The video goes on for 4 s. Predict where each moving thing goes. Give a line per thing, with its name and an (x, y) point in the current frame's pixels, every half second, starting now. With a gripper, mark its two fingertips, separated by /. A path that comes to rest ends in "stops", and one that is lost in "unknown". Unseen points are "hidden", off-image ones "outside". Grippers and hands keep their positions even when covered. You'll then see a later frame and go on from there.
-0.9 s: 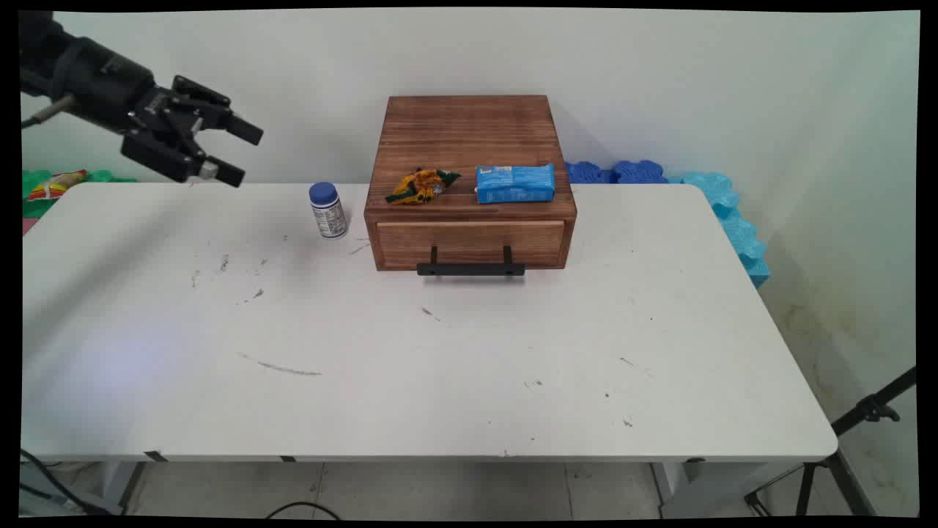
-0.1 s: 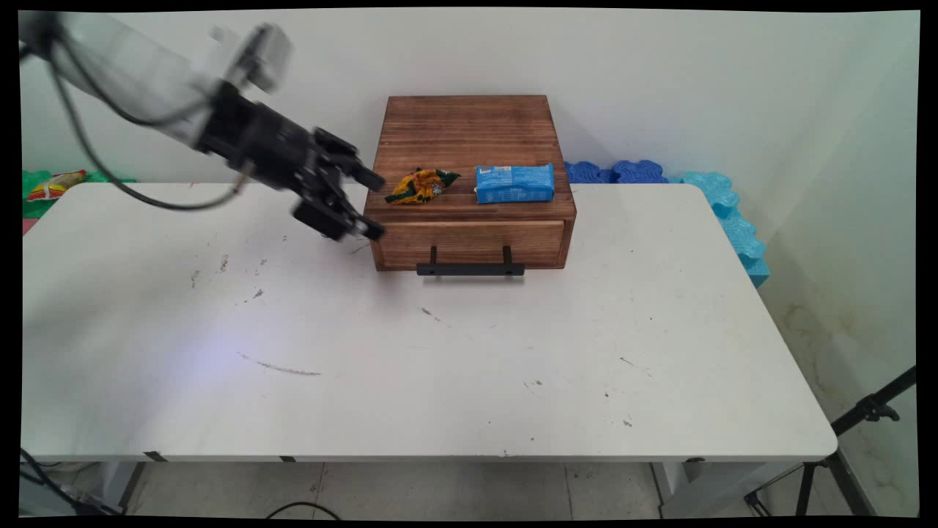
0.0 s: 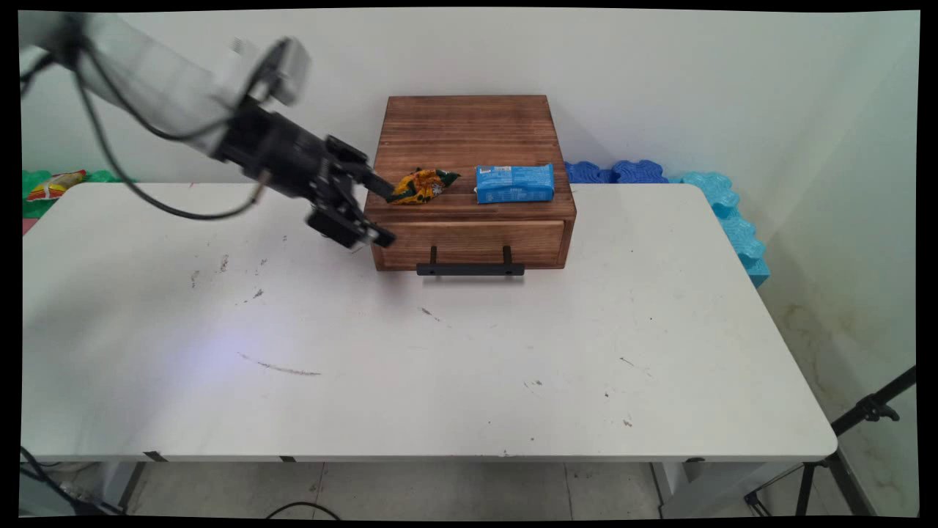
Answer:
wooden drawer with black handle: (471, 208) (471, 208) (471, 208) (471, 208) (471, 208) (471, 222) (472, 240) (474, 263) (475, 282)
black robot gripper: (391, 192)/(391, 241) (432, 219)/(427, 266) (448, 242)/(451, 292) (459, 255)/(459, 304) (469, 268)/(466, 315) (473, 289)/(472, 339) (474, 313)/(476, 367) (471, 344)/(472, 402) (466, 368)/(465, 431)

